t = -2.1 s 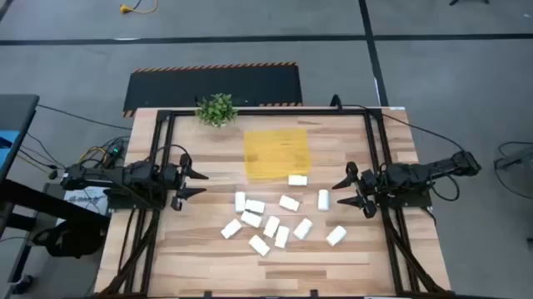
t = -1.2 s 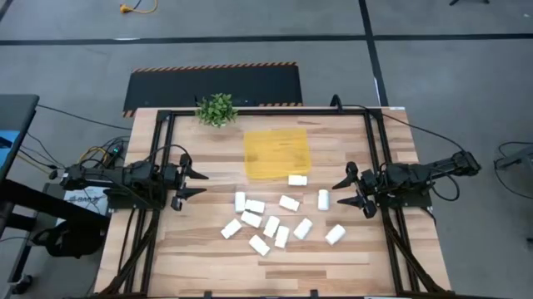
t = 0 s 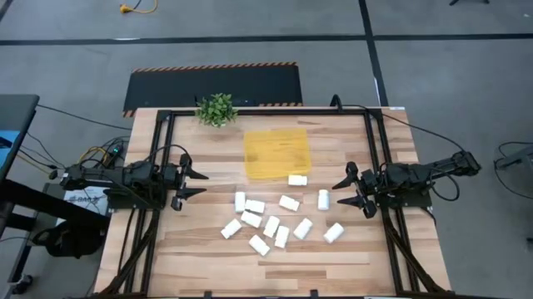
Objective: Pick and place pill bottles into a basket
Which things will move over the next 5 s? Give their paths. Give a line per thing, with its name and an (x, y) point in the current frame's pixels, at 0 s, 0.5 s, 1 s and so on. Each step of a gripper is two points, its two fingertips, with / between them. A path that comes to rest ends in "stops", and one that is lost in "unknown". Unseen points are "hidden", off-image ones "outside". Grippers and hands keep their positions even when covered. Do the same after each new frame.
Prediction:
robot's right gripper: (337, 201)/(332, 189) (337, 201)/(332, 189) (338, 200)/(333, 188) (340, 186)/(337, 173) (333, 173)/(335, 160) (325, 194)/(328, 183) (324, 210)/(325, 194) (324, 210)/(326, 188) stops

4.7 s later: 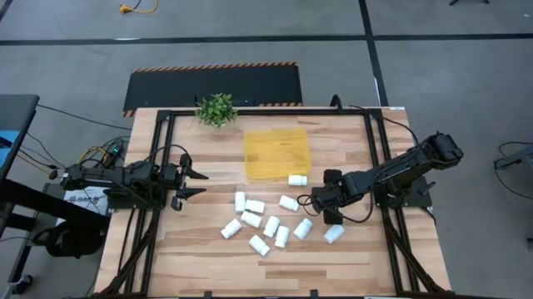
white pill bottle: hidden hidden hidden hidden hidden hidden (307, 156) (299, 157) (297, 161) stops
robot's right gripper: (324, 209)/(324, 188) (324, 211)/(323, 189) (324, 211)/(322, 191) (323, 210)/(321, 192) (324, 207)/(322, 189) (317, 187)/(315, 168) (301, 157)/(300, 139) (299, 165)/(295, 148) (300, 169)/(297, 154) (300, 170)/(296, 152) (304, 165)/(300, 146)

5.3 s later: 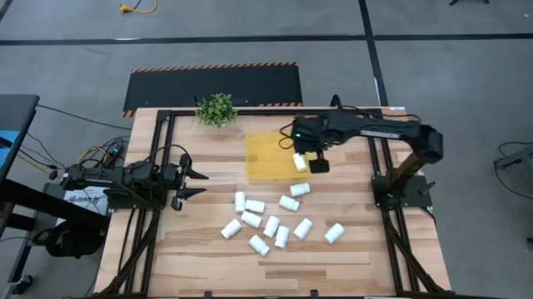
robot's left gripper: (208, 179)/(206, 189) (208, 179)/(206, 189) (208, 179)/(206, 189) (208, 179)/(206, 189) (208, 179)/(206, 189) (208, 179)/(206, 189) (207, 188)/(203, 198) (204, 197)/(200, 207) stops
robot's right gripper: (311, 162)/(309, 141) (323, 190)/(333, 171) (325, 232)/(339, 214) (337, 247)/(351, 228) (338, 246)/(351, 227) (336, 248)/(349, 228) (336, 248)/(348, 229) (335, 250)/(347, 230) (330, 254)/(341, 234) stops

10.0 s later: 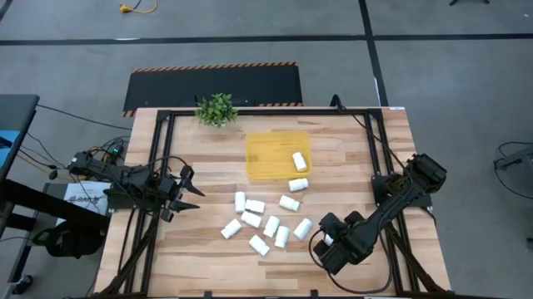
white pill bottle: (332, 241) (332, 241) (333, 241) (334, 243) (333, 242) (330, 241) (330, 241) (330, 241) (330, 240) (329, 239) (323, 232)

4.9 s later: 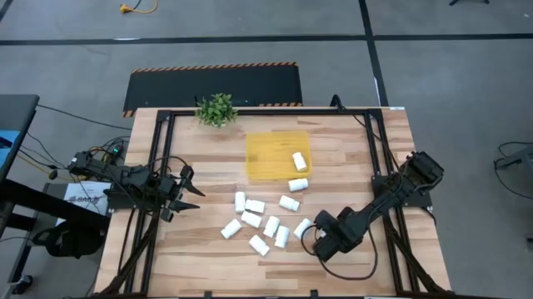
white pill bottle: (326, 237) (311, 213) (302, 178) (292, 143) (293, 140) (295, 140) (296, 144) (296, 147) (295, 149) hidden hidden
robot's right gripper: (325, 240)/(337, 225) (316, 218)/(326, 203) (297, 179)/(308, 165) (284, 151)/(296, 141) (283, 148)/(296, 139) (288, 143)/(301, 135) (287, 148)/(301, 140) (287, 154)/(301, 145) (286, 153)/(300, 143) (285, 151)/(299, 141) (288, 152)/(305, 144)

